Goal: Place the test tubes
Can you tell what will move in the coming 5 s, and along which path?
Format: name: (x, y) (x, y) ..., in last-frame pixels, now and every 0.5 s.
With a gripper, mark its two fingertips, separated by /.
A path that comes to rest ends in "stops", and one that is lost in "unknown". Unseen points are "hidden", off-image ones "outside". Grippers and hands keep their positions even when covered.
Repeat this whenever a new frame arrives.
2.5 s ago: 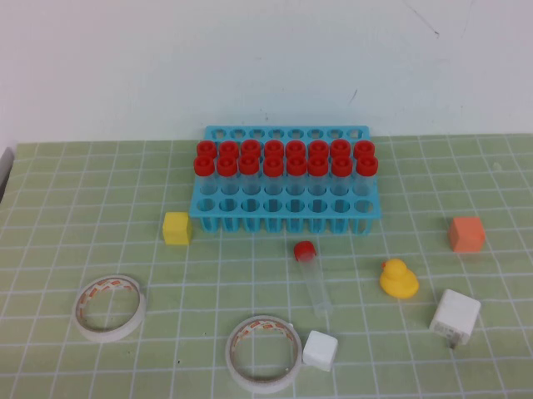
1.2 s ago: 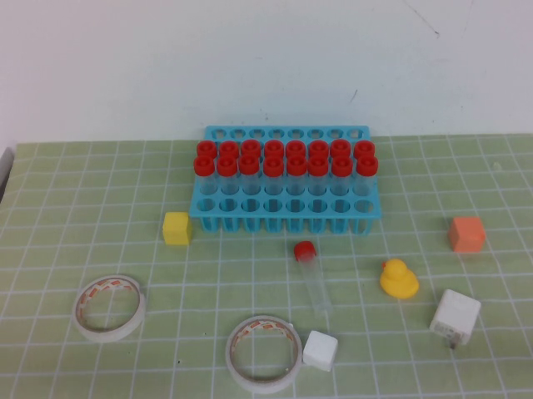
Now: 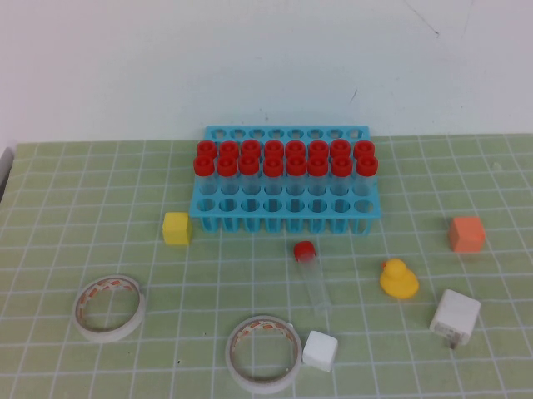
clear test tube with red cap: (313, 278) (313, 278) (313, 278) (313, 278) (312, 276) (308, 264) (304, 252) (291, 234) (266, 208) (270, 249) (235, 263)
right gripper: outside outside (483, 253)/(488, 268) (335, 268)/(342, 288) (326, 275)/(309, 286) (321, 268)/(306, 280) (317, 261)/(302, 275) (306, 253)/(291, 266) (283, 242)/(270, 254) (292, 275)/(271, 295) (258, 285)/(234, 312)

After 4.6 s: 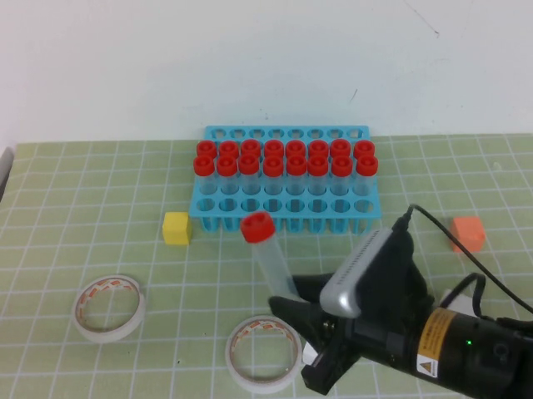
clear test tube with red cap: (271, 258) (226, 265) (191, 259) (181, 281) (186, 286) (186, 297) (178, 318) (178, 322) (184, 315) (188, 293) (178, 262)
left gripper: outside outside (0, 274)/(48, 301) (90, 259)/(148, 289) (152, 250)/(197, 275) (157, 252)/(198, 273) (156, 253)/(216, 290) (175, 267)/(212, 291) (182, 257)/(217, 281) (186, 229)/(222, 255) (174, 196)/(213, 223)
right gripper: (294, 282)/(272, 303) (249, 286)/(225, 314) (215, 280)/(189, 310) (205, 300)/(182, 330) (204, 306)/(178, 336) (201, 317)/(173, 348) (198, 337)/(173, 370) (197, 339)/(172, 372) (210, 324)/(185, 369) (231, 303)/(203, 364) outside

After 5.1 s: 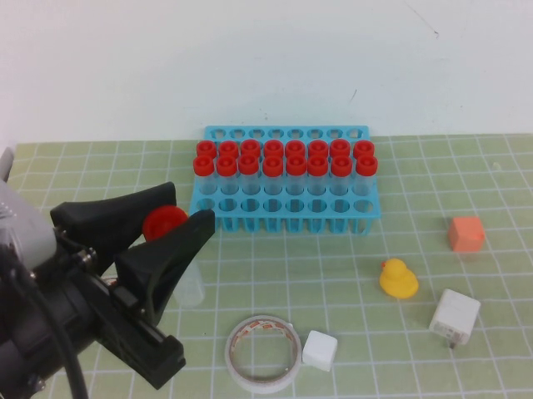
clear test tube with red cap: (177, 255) (174, 250) (171, 242) (193, 213) (200, 209) (197, 185) (194, 174) (187, 171) (202, 177) (202, 178) (197, 177)
left gripper: (172, 190)/(211, 216) (168, 185)/(208, 212) (163, 176)/(204, 203) (183, 152)/(222, 173) (192, 154)/(228, 173) (188, 136)/(221, 149) (181, 129)/(211, 136) (171, 129)/(199, 130) (185, 138)/(212, 136) (186, 138)/(212, 136) (180, 136)/(206, 135)

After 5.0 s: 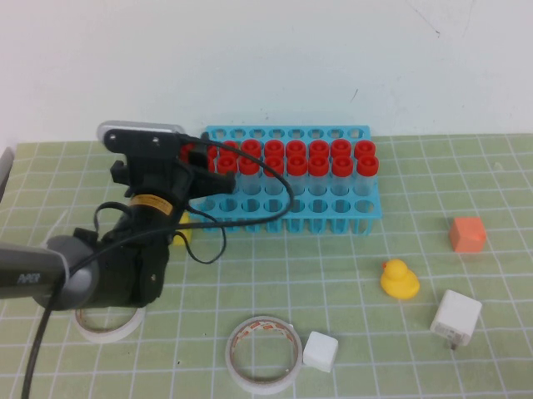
clear test tube with red cap: (197, 177) (200, 178) (202, 180) (203, 180) (203, 180) (204, 183) (204, 191) (205, 202) stops
left gripper: (180, 136)/(206, 135) (185, 138)/(211, 138) (190, 140)/(216, 142) (191, 139)/(217, 142) (192, 139)/(217, 142) (191, 143)/(216, 146) (186, 143)/(215, 145) (162, 114)/(191, 117) (76, 145)/(97, 155) (0, 190)/(17, 205) outside

